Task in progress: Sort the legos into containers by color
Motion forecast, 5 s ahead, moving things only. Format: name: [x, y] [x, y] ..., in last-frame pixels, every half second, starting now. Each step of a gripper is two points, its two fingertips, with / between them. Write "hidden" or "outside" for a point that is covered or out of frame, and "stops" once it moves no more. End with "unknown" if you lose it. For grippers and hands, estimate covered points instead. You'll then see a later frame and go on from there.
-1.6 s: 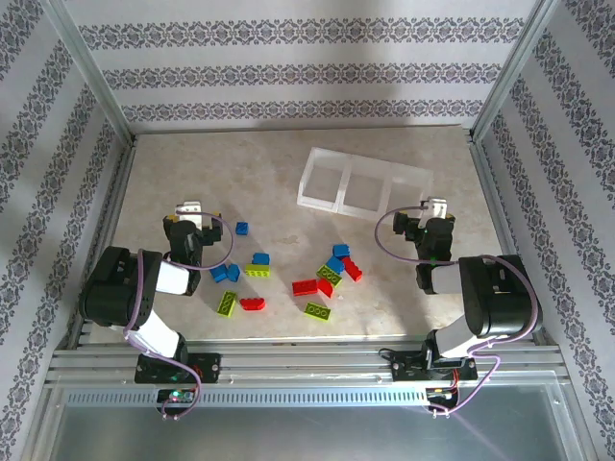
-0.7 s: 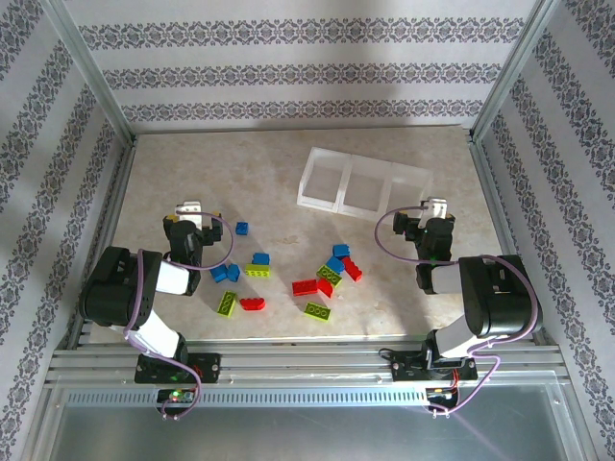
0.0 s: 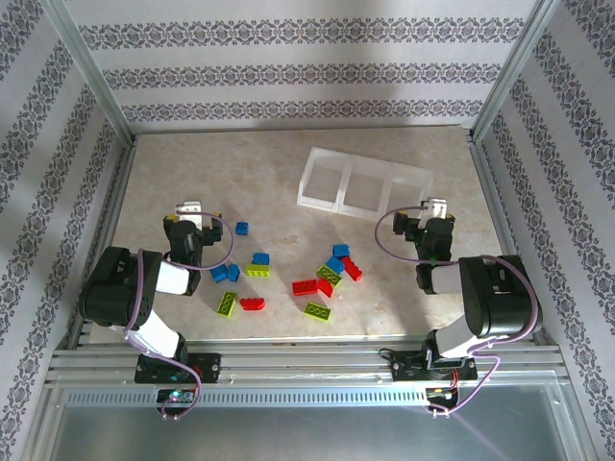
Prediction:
white three-compartment tray: [365, 189] [365, 189] [365, 189] [364, 189] [353, 189] [322, 204] stops
robot's left gripper: [178, 215]/[212, 214] [167, 206]/[202, 202] [170, 210]/[204, 203] [181, 214]/[213, 205] [184, 221]/[215, 211] [185, 225]/[216, 214] [189, 229]/[219, 218] [209, 229]/[238, 223] [223, 228]/[247, 226] [230, 228]/[241, 227] [225, 218]/[234, 217]
robot's right gripper: [404, 210]/[437, 214] [425, 196]/[460, 206] [423, 202]/[448, 214] [425, 196]/[441, 204] [412, 201]/[418, 203] [381, 206]/[386, 206] [379, 208]/[397, 208] [391, 200]/[419, 205] [390, 209]/[425, 216] [380, 216]/[415, 224] [348, 240]/[379, 243]

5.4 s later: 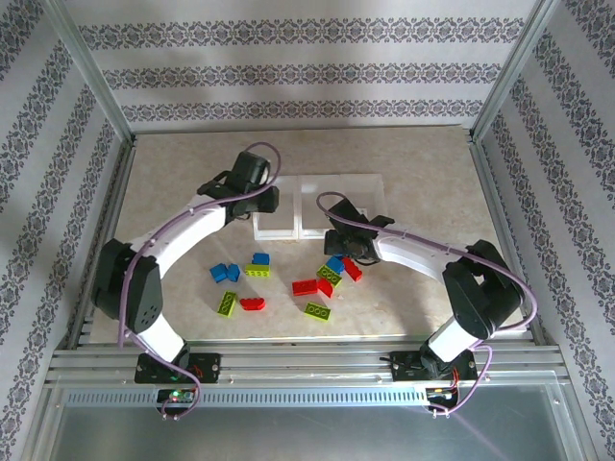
robot's left gripper: [263, 197]/[272, 198] [268, 209]/[281, 211] [261, 205]/[283, 208] [224, 209]/[259, 208] [188, 231]/[221, 219] [183, 246]/[214, 230] [184, 251]/[214, 234] [186, 254]/[216, 238] [193, 261]/[223, 246] [195, 274]/[222, 261] [202, 276]/[226, 265]
robot's right gripper: [333, 245]/[360, 248] [329, 249]/[352, 251] [329, 249]/[349, 250] [333, 249]/[346, 250] [327, 236]/[340, 236] [285, 209]/[298, 207] [266, 200]/[278, 197] [266, 196]/[284, 191] [271, 196]/[295, 189] [295, 206]/[329, 201] [307, 213]/[342, 210]

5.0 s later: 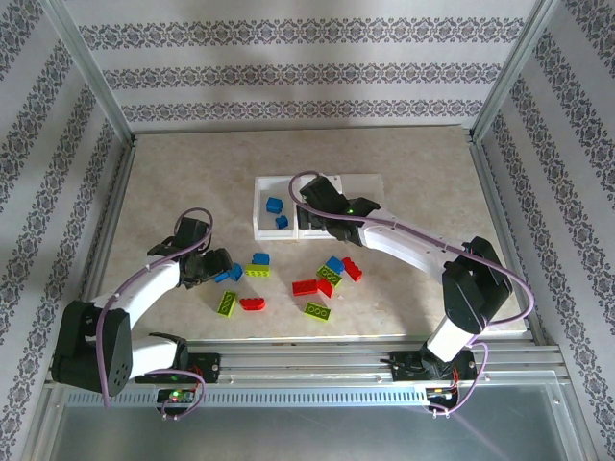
blue lego brick: [220, 274] [216, 276] [211, 279] hidden hidden hidden hidden hidden hidden [279, 216] [279, 216]
robot's left gripper: [202, 276]/[226, 266] [198, 278]/[219, 269] [195, 286]/[220, 275] [197, 288]/[216, 280] [200, 274]/[214, 268] [236, 211]/[250, 209] [263, 202]/[276, 203] [260, 203]/[278, 204] [248, 197]/[277, 197] [225, 207]/[260, 205] [211, 215]/[246, 210]
robot's right gripper: [307, 213]/[342, 210] [307, 212]/[342, 210] [309, 214]/[343, 212] [310, 215]/[345, 213] [313, 213]/[348, 211] [330, 217]/[365, 219] [342, 229]/[378, 234] [354, 248]/[384, 254] [354, 261]/[375, 264] [350, 272]/[368, 273] [346, 266]/[361, 267]

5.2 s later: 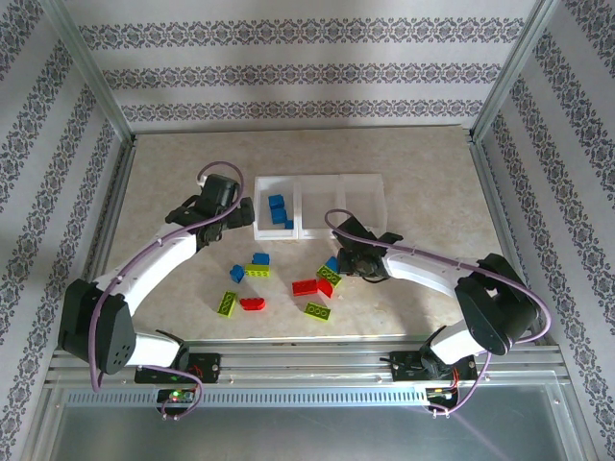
robot's left gripper: [209, 215]/[244, 209] [209, 216]/[243, 209] [204, 219]/[238, 211] [200, 220]/[234, 211] [199, 224]/[232, 214] [195, 226]/[229, 216] stops
robot's right gripper: [345, 265]/[359, 266] [345, 262]/[360, 263] [347, 259]/[355, 259] [341, 247]/[346, 247] [314, 211]/[319, 210] [311, 209]/[323, 208] [317, 224]/[331, 223] [320, 264]/[334, 262] [320, 282]/[332, 279] [320, 290]/[329, 288] [316, 292]/[328, 289]

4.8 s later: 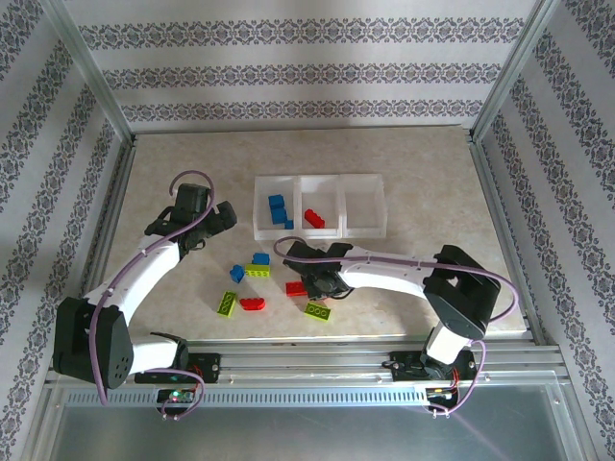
robot's right gripper: [316, 290]/[327, 288] [316, 292]/[328, 289] [316, 289]/[332, 286] [322, 282]/[339, 278] [320, 284]/[341, 279] [318, 294]/[336, 291] [316, 293]/[333, 290] [317, 287]/[325, 285] [314, 233]/[323, 232] [315, 213]/[322, 212] [313, 211]/[328, 209]

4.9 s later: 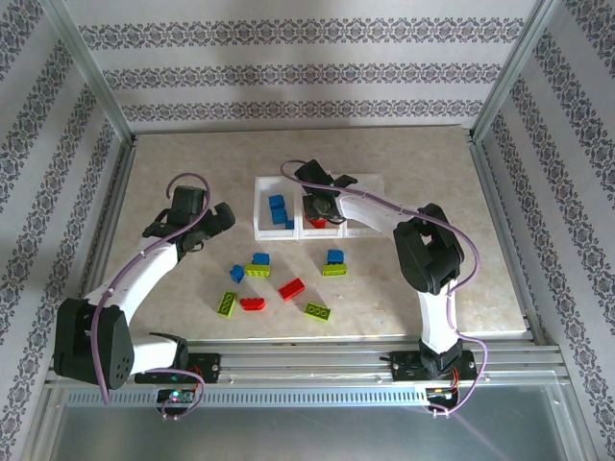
long red lego brick: [291, 289] [291, 289] [291, 289] [291, 289] [290, 288] [288, 287] [294, 273] [306, 252] [315, 231] [320, 209] [326, 205]
robot's left gripper: [195, 231]/[226, 216] [195, 230]/[225, 215] [193, 230]/[223, 215] [193, 232]/[223, 217] [193, 232]/[223, 217] [192, 232]/[222, 217] [192, 233]/[222, 217] [189, 232]/[218, 217] [183, 230]/[213, 214] [182, 223]/[214, 211] [192, 228]/[222, 217]
robot's right gripper: [315, 211]/[328, 209] [308, 211]/[325, 209] [290, 256]/[323, 252] [279, 288]/[313, 284] [279, 299]/[305, 295] [272, 288]/[298, 283] [280, 288]/[297, 283] [288, 279]/[296, 276] [310, 226]/[319, 224] [313, 200]/[322, 200] [311, 204]/[321, 203]

